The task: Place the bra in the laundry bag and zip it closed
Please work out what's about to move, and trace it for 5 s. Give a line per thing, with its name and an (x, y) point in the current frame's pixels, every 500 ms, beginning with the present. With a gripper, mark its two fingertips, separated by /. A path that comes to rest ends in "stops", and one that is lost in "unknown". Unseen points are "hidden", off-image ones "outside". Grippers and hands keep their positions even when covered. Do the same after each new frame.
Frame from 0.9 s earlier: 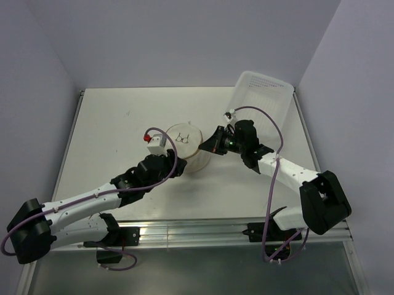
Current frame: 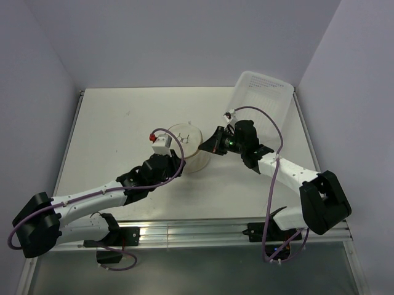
white mesh laundry bag: (188, 147) (187, 150) (185, 153) (184, 156) (183, 158) (176, 157) (174, 160) (174, 164) (177, 169) (177, 169) (177, 164)
robot's left gripper: (182, 161)/(185, 161) (172, 161)/(172, 161) (171, 165)/(171, 165) (190, 173)/(190, 173) (192, 173)/(192, 173) (177, 173)/(177, 173) (168, 173)/(168, 173) (186, 170)/(186, 170) stops
robot's right gripper: (199, 147)/(199, 147) (202, 145)/(202, 145) (195, 138)/(205, 141) (197, 167)/(206, 168) (197, 162)/(199, 163) (198, 151)/(198, 151) (182, 142)/(183, 142) (192, 154)/(201, 155) (189, 156)/(197, 158) (190, 158)/(198, 161) (194, 155)/(194, 155)

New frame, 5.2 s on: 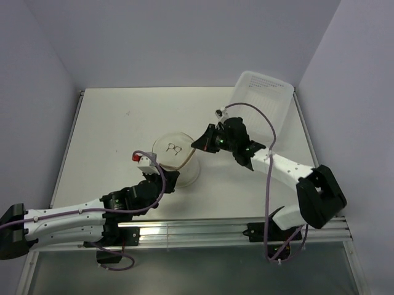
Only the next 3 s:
robot's left gripper: (178, 172)/(178, 172) (177, 174)/(177, 174) (184, 173)/(184, 173) (172, 173)/(172, 173) (158, 174)/(171, 173) (137, 153)/(156, 150) (124, 165)/(141, 161)
robot's right gripper: (193, 144)/(193, 144) (189, 141)/(200, 143) (189, 161)/(193, 162) (189, 149)/(189, 149) (188, 145)/(192, 146) (204, 128)/(220, 127) (229, 157)/(245, 157)

